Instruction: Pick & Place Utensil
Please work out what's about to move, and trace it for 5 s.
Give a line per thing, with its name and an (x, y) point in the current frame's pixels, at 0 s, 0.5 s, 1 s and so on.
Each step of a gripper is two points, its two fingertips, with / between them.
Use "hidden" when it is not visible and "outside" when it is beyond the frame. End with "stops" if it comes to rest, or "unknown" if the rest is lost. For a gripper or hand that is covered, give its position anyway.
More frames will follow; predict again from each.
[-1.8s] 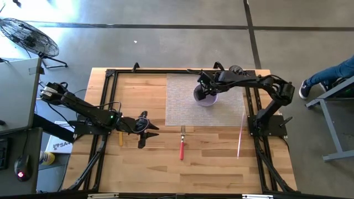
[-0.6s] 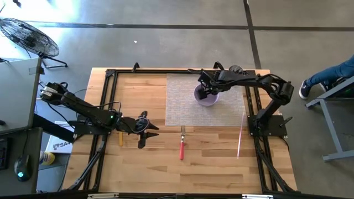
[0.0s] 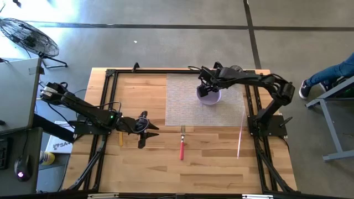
pink straw: (241, 135) (241, 135) (241, 135) (241, 135) (238, 135) (237, 135) (233, 142) (231, 144) (231, 143) stops
robot's right gripper: (205, 91)/(216, 87) (216, 116)/(228, 111) (232, 135)/(244, 131) (230, 144)/(240, 142) (230, 144)/(236, 143) (232, 144)/(235, 143) (233, 151)/(234, 151) (233, 154)/(236, 154) (228, 146)/(232, 145) (226, 130)/(229, 129) (225, 128)/(227, 127)

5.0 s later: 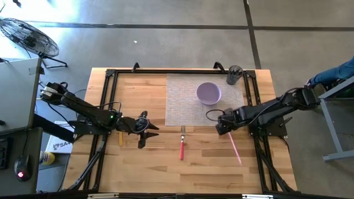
pink straw: (233, 142) (231, 127) (233, 100) (239, 68) (240, 60) hidden hidden hidden (241, 77) stops
robot's right gripper: (225, 128)/(227, 127) (226, 127)/(226, 127) (228, 83)/(228, 83) (240, 54)/(240, 54) (244, 52)/(244, 52) (237, 61)/(239, 60) (240, 68)/(246, 67) (247, 64)/(254, 63) (213, 83)/(218, 80) (179, 133)/(179, 127) (177, 156)/(174, 149)

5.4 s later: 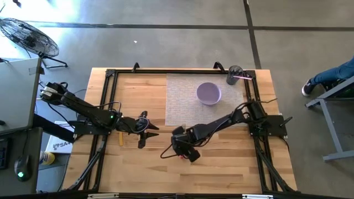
red-handled fork: (182, 143) (182, 142) (182, 141) (182, 140) (183, 141) (183, 142) (182, 131) (182, 105) (191, 82) (204, 83) (203, 85)
robot's right gripper: (183, 151)/(179, 144) (181, 151)/(178, 145) (183, 151)/(179, 144) (183, 149)/(179, 143) (181, 146)/(180, 142) (180, 145)/(180, 141) (179, 141)/(179, 139) (181, 106)/(182, 104) (192, 82)/(194, 81) (202, 83)/(204, 82) (201, 89)/(203, 88)

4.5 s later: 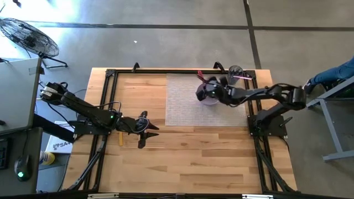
robot's left gripper: (159, 130)/(159, 134) (159, 130)/(159, 134) (159, 130)/(159, 134) (159, 130)/(159, 134) (159, 130)/(159, 134) (161, 130)/(161, 135) (159, 139)/(158, 143) (156, 165)/(155, 170) (145, 162)/(147, 166) (125, 134)/(130, 136) (118, 132)/(125, 133)
robot's right gripper: (202, 83)/(204, 82) (201, 89)/(203, 88) (200, 87)/(203, 84) (197, 110)/(199, 107) (215, 113)/(218, 110) (212, 104)/(215, 101) (207, 116)/(209, 114) (200, 124)/(202, 120) (203, 129)/(205, 125) (201, 134)/(202, 130) (200, 133)/(202, 129)

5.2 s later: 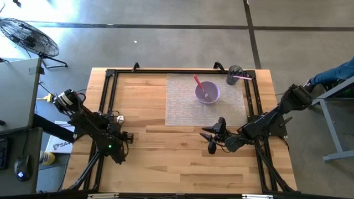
yellow-handled spoon: (121, 130) (123, 129) (143, 140) (163, 151) (180, 160) (180, 159) (180, 159) (180, 159) (180, 157) (181, 154) (179, 152)
robot's left gripper: (119, 131)/(126, 132) (123, 132)/(125, 132) (146, 136)/(146, 137) (155, 137)/(155, 137) (157, 141)/(157, 141) (153, 141)/(153, 141) (153, 142)/(153, 142) (155, 141)/(155, 141) (155, 142)/(155, 142) (152, 144)/(152, 144) (159, 152)/(159, 152)
robot's right gripper: (200, 134)/(202, 129) (200, 135)/(201, 131) (193, 143)/(193, 138) (178, 151)/(179, 142) (179, 167)/(179, 158) (177, 163)/(176, 155) (181, 160)/(180, 156) (180, 159)/(180, 157) (179, 158)/(179, 156) (181, 156)/(181, 154) (178, 154)/(178, 152)

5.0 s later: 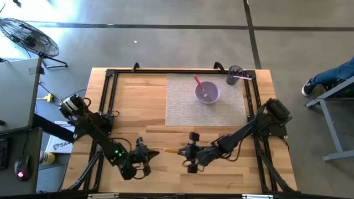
yellow-handled spoon: (179, 152) (180, 154) (182, 157) (183, 159) (185, 162) (186, 162) (183, 156) (181, 150) (182, 146) (188, 136) (194, 125)
robot's left gripper: (159, 152)/(159, 152) (173, 158)/(173, 165) (187, 156)/(187, 164) (190, 159)/(188, 167) (191, 162)/(188, 169) (189, 169)/(188, 171) (188, 159)/(188, 160) (185, 150)/(185, 151) (185, 146)/(185, 147) (185, 146)/(185, 147) (169, 137)/(170, 142)
robot's right gripper: (178, 154)/(178, 152) (182, 156)/(181, 154) (186, 166)/(185, 164) (188, 169)/(186, 167) (187, 164)/(185, 161) (187, 165)/(186, 162) (184, 158)/(183, 152) (186, 152)/(185, 142) (186, 150)/(185, 143) (185, 145)/(185, 144) (193, 124)/(193, 124)

